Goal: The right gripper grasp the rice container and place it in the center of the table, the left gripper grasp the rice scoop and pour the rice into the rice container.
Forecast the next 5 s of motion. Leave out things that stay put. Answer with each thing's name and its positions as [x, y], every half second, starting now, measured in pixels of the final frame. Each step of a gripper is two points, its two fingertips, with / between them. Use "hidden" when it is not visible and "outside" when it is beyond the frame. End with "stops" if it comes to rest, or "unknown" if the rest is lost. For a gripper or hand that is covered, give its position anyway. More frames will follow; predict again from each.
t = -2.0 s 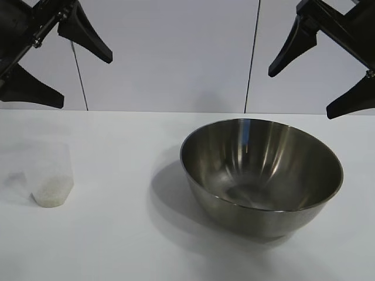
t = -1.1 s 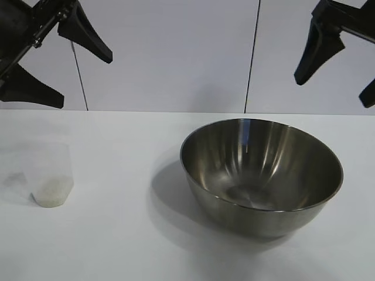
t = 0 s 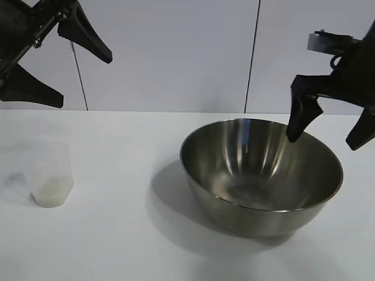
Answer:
stainless steel bowl: [261, 177] [261, 177] [260, 178] [244, 179] [222, 181] [233, 164] [236, 155] [232, 155] [202, 155] [184, 153] [178, 170]
right gripper: [291, 140]/[352, 148] [272, 159]/[331, 161] [284, 174]/[326, 170] [299, 177]/[310, 175] [279, 173]/[289, 172] [288, 162]/[298, 162] [291, 156]/[300, 157] [287, 155]/[297, 156] [261, 155]/[270, 155] [245, 149]/[254, 149] [241, 162]/[250, 162]

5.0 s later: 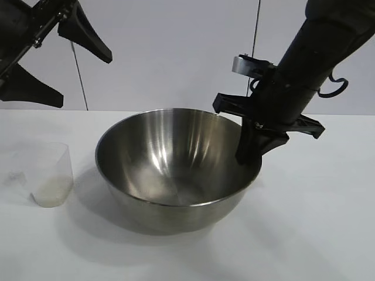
stainless steel bowl: [178, 170] [164, 173] [172, 179] [168, 186] stops
left gripper: [111, 60]/[62, 104] [110, 60]/[62, 103] [110, 60]/[62, 103] [110, 60]/[62, 102] [110, 59]/[61, 102] [108, 57]/[60, 100] [108, 57]/[60, 99] [108, 57]/[59, 99] [108, 57]/[59, 98] [107, 57]/[59, 98] [80, 71]/[28, 90]
right gripper: [241, 162]/[250, 162] [228, 164]/[238, 163] [235, 167]/[245, 166] [232, 176]/[242, 175] [209, 166]/[250, 174] [204, 119]/[258, 128] [237, 110]/[290, 118] [258, 97]/[308, 111] [278, 84]/[326, 104] [251, 96]/[302, 106] [250, 96]/[301, 107]

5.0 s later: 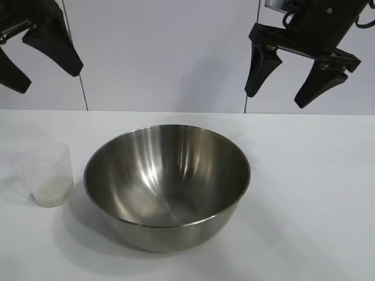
left gripper: [78, 73]/[26, 90] [37, 62]/[0, 76] outside outside outside outside [4, 180]/[0, 190] [14, 172]/[4, 195] [21, 174]/[13, 190] [28, 175]/[22, 184] [29, 173]/[27, 181]

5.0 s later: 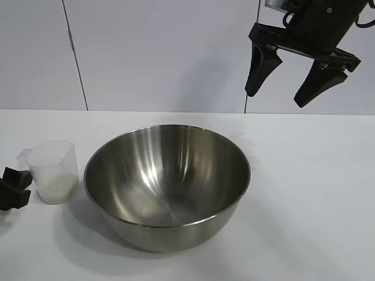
clear plastic rice scoop: [52, 171] [57, 170] [59, 169] [61, 168] [63, 167] [66, 166] [70, 166] [75, 166] [76, 166] [80, 166] [81, 165]
white rice: [59, 188] [63, 187] [64, 187] [65, 186] [66, 184] [70, 184] [74, 184] [79, 186] [80, 186] [84, 185] [84, 184]
left gripper: [29, 173]/[27, 181] [32, 161]/[32, 170] [33, 155]/[36, 162] [34, 153]/[37, 160] [37, 149]/[40, 156] [42, 150]/[45, 157] [50, 169]/[51, 175] [58, 155]/[60, 161] [59, 158]/[61, 164] [63, 153]/[66, 159] [66, 148]/[67, 155]

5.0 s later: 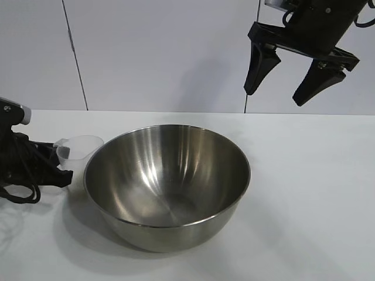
clear plastic rice scoop: [81, 165] [79, 164] [83, 143] [83, 125] [89, 104] [100, 90] [113, 88] [129, 97] [135, 99] [139, 102] [145, 107]
white rice: [84, 184] [82, 183] [84, 159] [86, 141] [92, 120] [99, 107] [111, 104] [123, 113] [131, 112] [135, 113] [140, 115]
left gripper: [66, 148]/[67, 155] [63, 146]/[65, 153] [65, 123]/[67, 130] [65, 104]/[67, 111] [74, 79]/[74, 87] [85, 63]/[85, 71] [102, 59]/[100, 67] [124, 65]/[120, 72] [135, 66]/[132, 74] [144, 69]/[141, 77] [155, 72]/[151, 80]

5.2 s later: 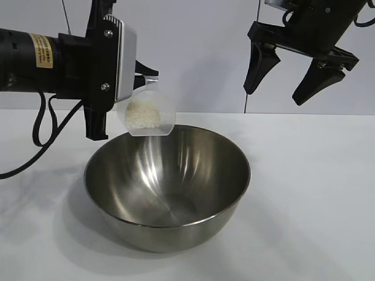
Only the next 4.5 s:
clear plastic rice scoop: [146, 108] [149, 108] [144, 104] [146, 102] [145, 100] [144, 98] [144, 97] [144, 94] [155, 83] [171, 72]
white rice: [142, 115] [146, 113] [144, 108] [151, 128] [157, 162] [164, 196] [167, 204] stops
left gripper: [158, 73]/[154, 81] [164, 73]/[160, 81] [162, 70]/[158, 78] [167, 68]/[163, 76] [168, 67]/[163, 75] [169, 65]/[164, 73] [170, 66]/[166, 75] [171, 62]/[167, 70] [175, 46]/[171, 55] [180, 30]/[177, 40]

